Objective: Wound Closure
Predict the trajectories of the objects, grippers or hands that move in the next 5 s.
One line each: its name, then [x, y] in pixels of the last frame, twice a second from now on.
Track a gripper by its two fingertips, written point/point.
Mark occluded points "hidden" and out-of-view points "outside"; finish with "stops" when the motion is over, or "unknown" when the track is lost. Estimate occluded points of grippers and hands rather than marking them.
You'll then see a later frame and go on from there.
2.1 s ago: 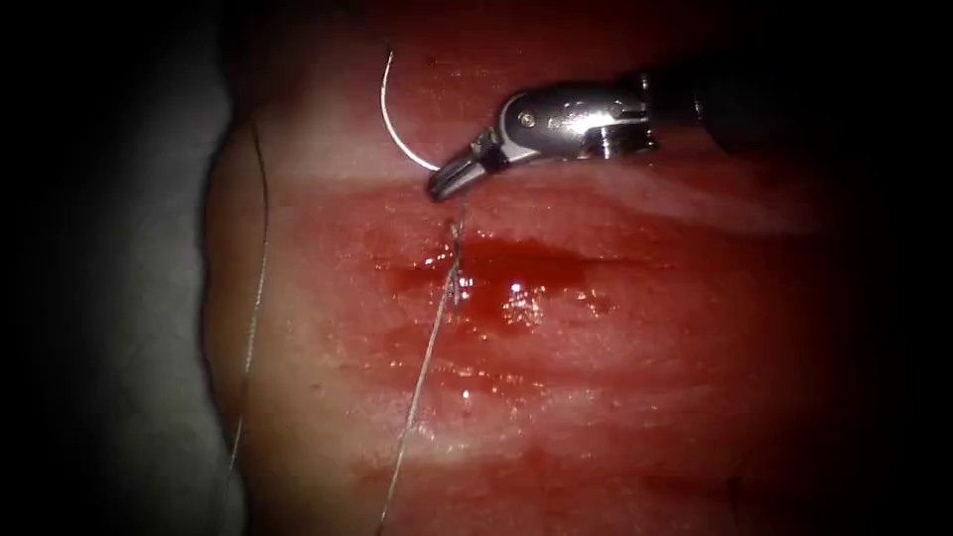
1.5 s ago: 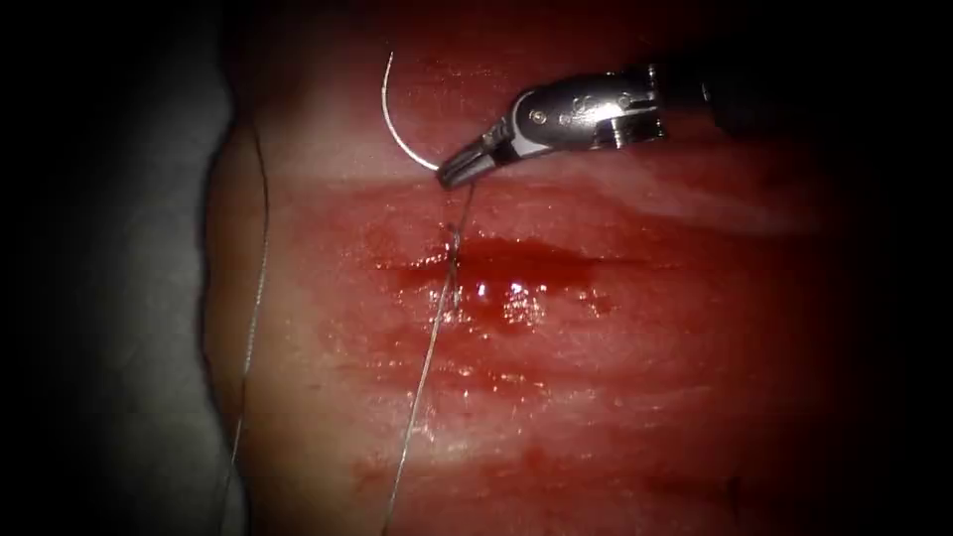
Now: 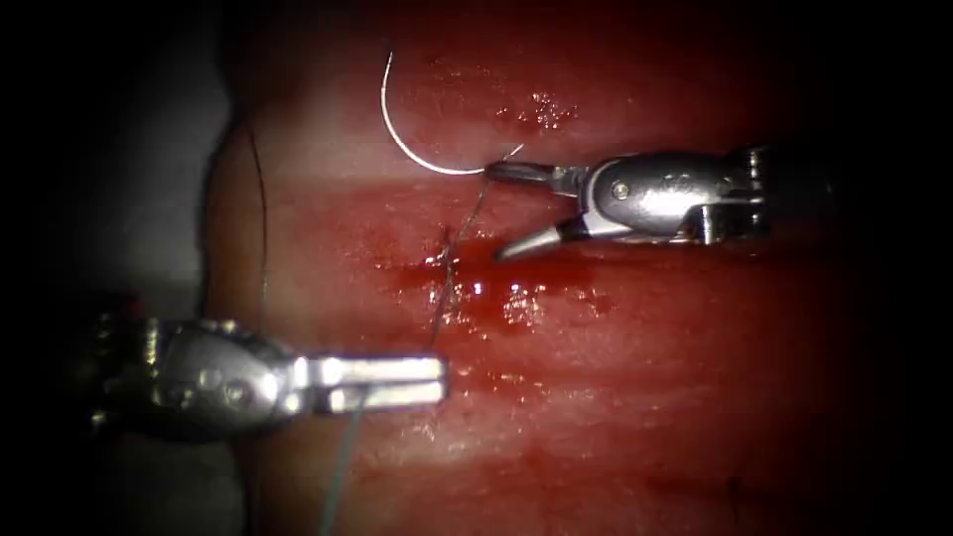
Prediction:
long grey suture thread: [345, 447] [368, 409] [446, 403] [483, 404] [505, 409] [533, 415] [558, 429] [566, 433] [571, 434] [562, 434] [550, 432]
short suture tail: [481, 197] [484, 194] [483, 194] [482, 194] [482, 194] [482, 194] [482, 194] [481, 195] [480, 196] [474, 209] [467, 225]
left gripper: [444, 366]/[444, 392] [473, 225]/[471, 247] [482, 157]/[482, 173] [474, 166]/[474, 182] [439, 201]/[439, 215] [432, 244]/[432, 258] [451, 279]/[451, 293] [459, 285]/[459, 299] [464, 283]/[464, 298] [451, 270]/[451, 284] [433, 254]/[433, 267]
right gripper: [487, 170]/[496, 258] [388, 211]/[394, 284] [360, 276]/[361, 298] [381, 288]/[381, 300] [412, 273]/[411, 285] [431, 237]/[428, 250] [448, 192]/[439, 209] [462, 184]/[442, 202] [475, 186]/[443, 202] [475, 197]/[449, 211] [471, 212]/[456, 222]

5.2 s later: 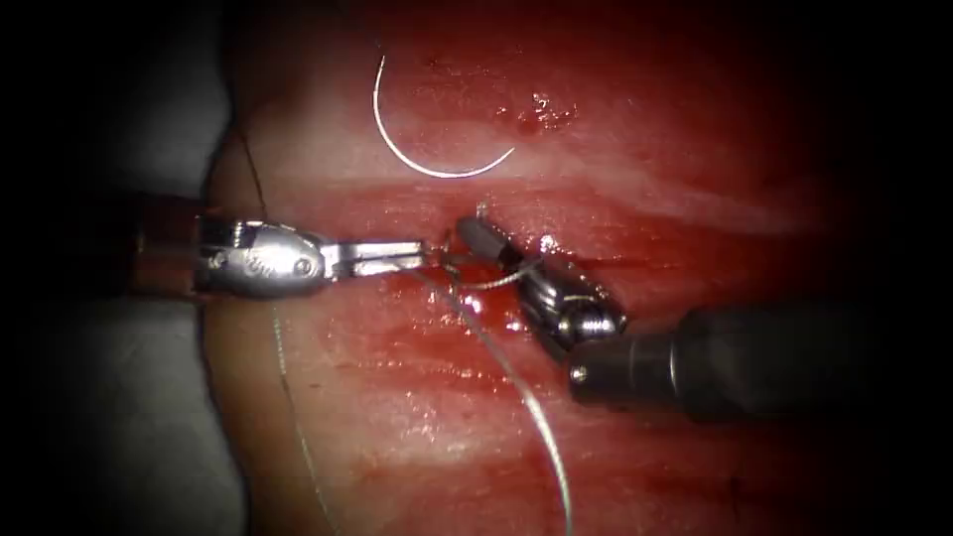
long grey suture thread: [545, 432] [522, 373] [498, 315] [484, 265] [488, 261] [488, 261] [499, 261] [502, 270] stops
short suture tail: [465, 231] [463, 265] [461, 300] [460, 329] [459, 328] [453, 331] [453, 345] [457, 362] [461, 373] [463, 375] [472, 360]
left gripper: [426, 247]/[426, 261] [431, 160]/[432, 172] [437, 73]/[438, 84] [444, 0]/[445, 7] outside outside outside outside outside outside outside
right gripper: [469, 217]/[459, 226] [465, 258]/[455, 267] [461, 298]/[451, 308] [459, 333]/[450, 344] [460, 332]/[451, 342] [453, 338]/[442, 348] [463, 357]/[451, 366] [465, 383]/[453, 392] [466, 401]/[454, 410] [466, 405]/[454, 414] [466, 415]/[454, 425]

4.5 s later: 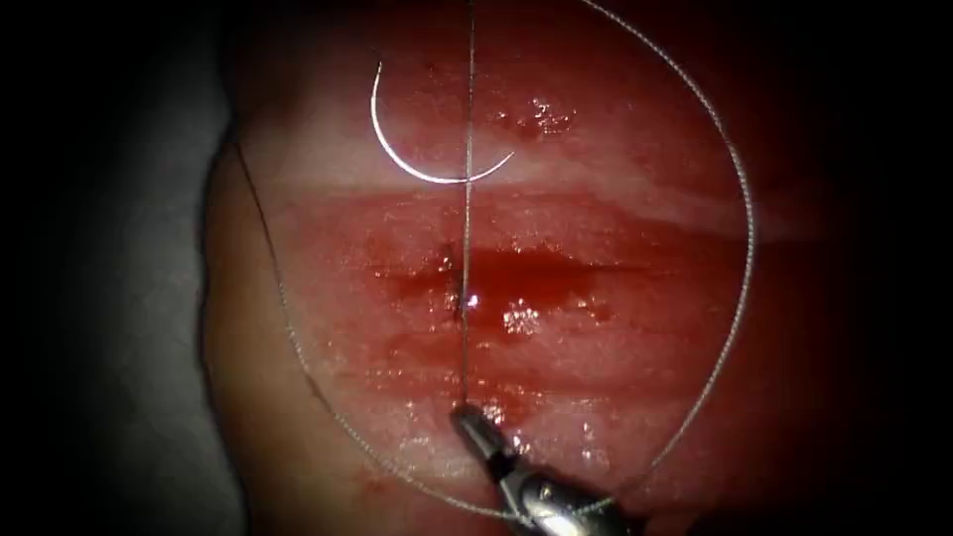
long grey suture thread: [500, 268] [505, 273] [509, 278] [514, 283] [509, 308] [522, 314] [536, 320] stops
short suture tail: [463, 375] [472, 360] [481, 345] [490, 331] stops
left gripper: outside outside outside [517, 4]/[518, 19] [471, 66]/[477, 106] [422, 93]/[443, 189] [374, 121]/[408, 272] [479, 115]/[503, 235] [583, 110]/[598, 198] [645, 121]/[651, 183] [652, 134]/[654, 149]
right gripper: [466, 405]/[454, 414] [466, 415]/[454, 425] [466, 426]/[453, 436] [466, 436]/[453, 447] [474, 441]/[463, 452] [495, 443]/[484, 454] [515, 445]/[505, 456] [507, 447]/[497, 458] [499, 450]/[490, 461] [493, 451]/[484, 463] [484, 456]/[475, 467]

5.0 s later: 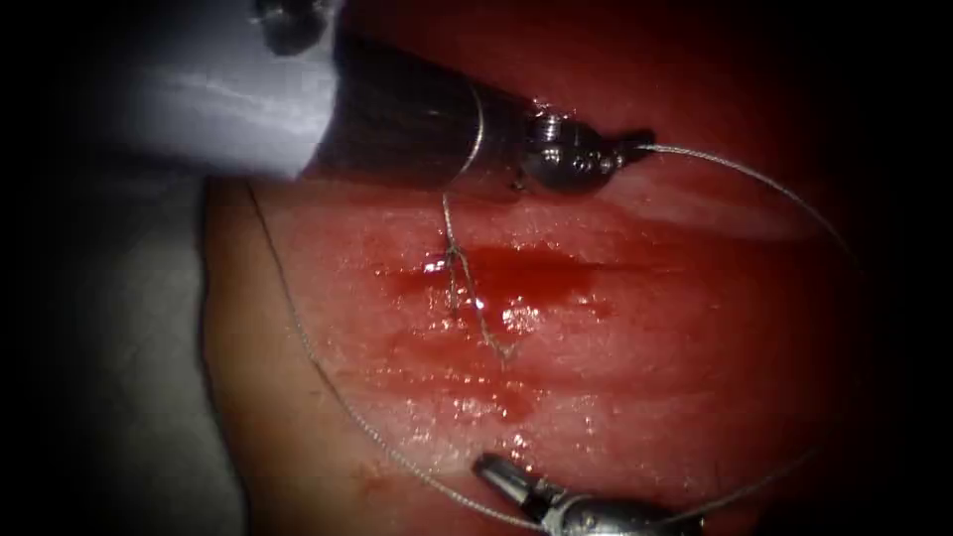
long grey suture thread: [543, 320] [548, 313] [548, 288] [548, 288] [548, 294] [548, 300] [548, 301] [545, 308] [517, 362] [527, 344] [538, 328]
left gripper: [652, 134]/[654, 149] [615, 98]/[621, 116] [574, 72]/[580, 94] [562, 77]/[568, 100] [557, 90]/[563, 114] [552, 103]/[558, 128] [554, 111]/[561, 136] [521, 127]/[528, 151] [360, 289]/[360, 364] [219, 346]/[221, 382] [376, 322]/[394, 451]
right gripper: [484, 456]/[475, 467] [518, 432]/[509, 444] [495, 321]/[461, 388] [472, 271]/[430, 344] [450, 235]/[404, 303] [427, 199]/[378, 263] [407, 206]/[386, 234] [439, 188]/[403, 226] [526, 181]/[477, 249] [588, 183]/[543, 258] [705, 211]/[671, 284]

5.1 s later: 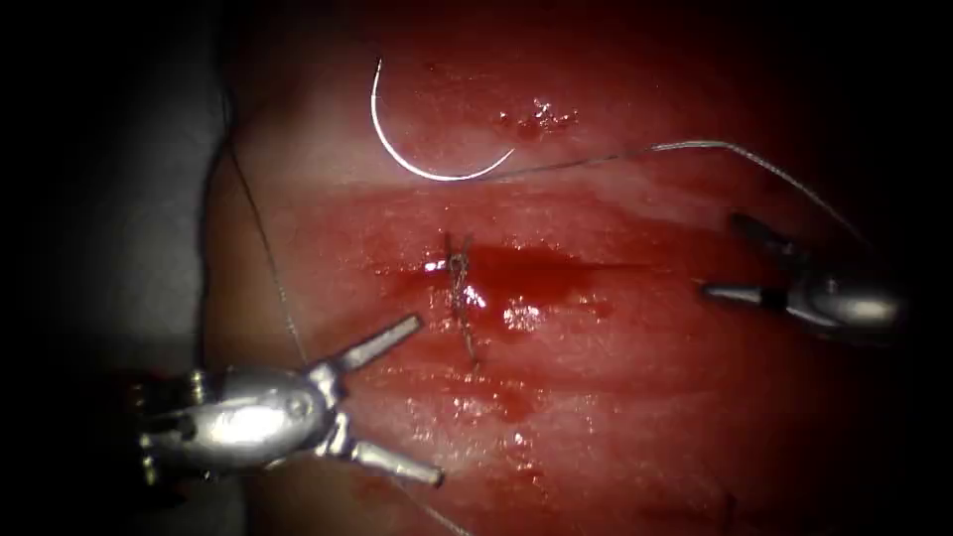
short suture tail: [471, 337] [468, 337] [465, 337] [463, 337] [462, 335] [462, 329] [462, 323] stops
left gripper: [420, 320]/[441, 478] [508, 323]/[521, 426] [500, 330]/[507, 401] [492, 337]/[493, 376] [485, 340]/[483, 354] [485, 330]/[484, 343] [485, 319]/[485, 333] stops
right gripper: [733, 219]/[701, 290] outside outside outside [713, 144]/[676, 221] [628, 176]/[603, 256] [544, 209]/[530, 291] [477, 230]/[472, 306] [414, 247]/[418, 317] [362, 249]/[380, 319] [344, 278]/[362, 310]

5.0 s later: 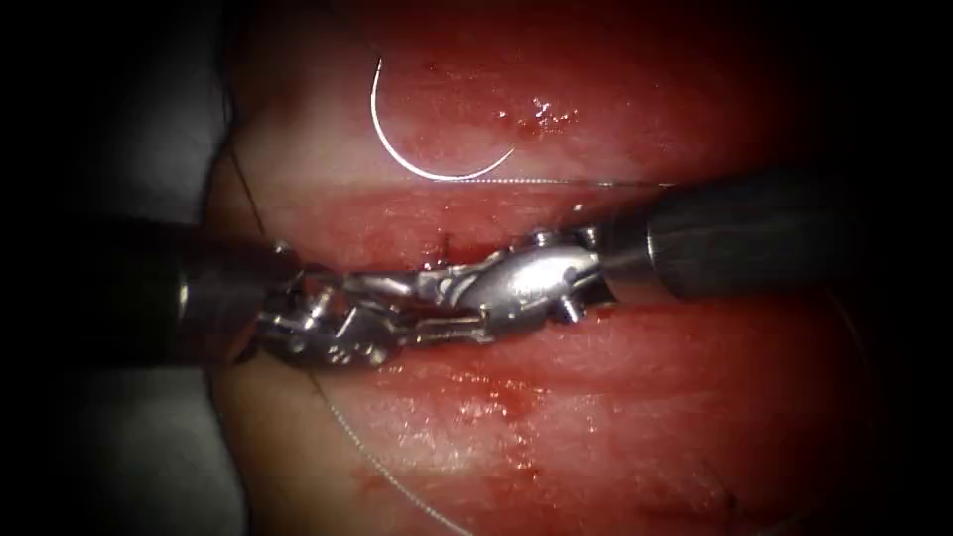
short suture tail: [459, 320] [414, 355] [226, 418] [235, 390] [238, 371] [226, 362] [230, 355] [262, 342] stops
left gripper: [485, 314]/[485, 329] [440, 350]/[438, 363] [249, 409]/[249, 423] [262, 357]/[253, 439] [253, 298]/[267, 406] [241, 253]/[258, 380] [232, 255]/[246, 391] [232, 229]/[293, 350] [227, 226]/[274, 348] [222, 223]/[254, 346] [268, 218]/[294, 335]
right gripper: [344, 278]/[362, 310] [381, 229]/[371, 312] [456, 186]/[438, 281] [456, 183]/[438, 278] [456, 183]/[438, 277] [454, 185]/[435, 278] [454, 184]/[435, 278] [454, 183]/[435, 278] [478, 188]/[461, 282] [502, 193]/[488, 287] [526, 192]/[515, 287]

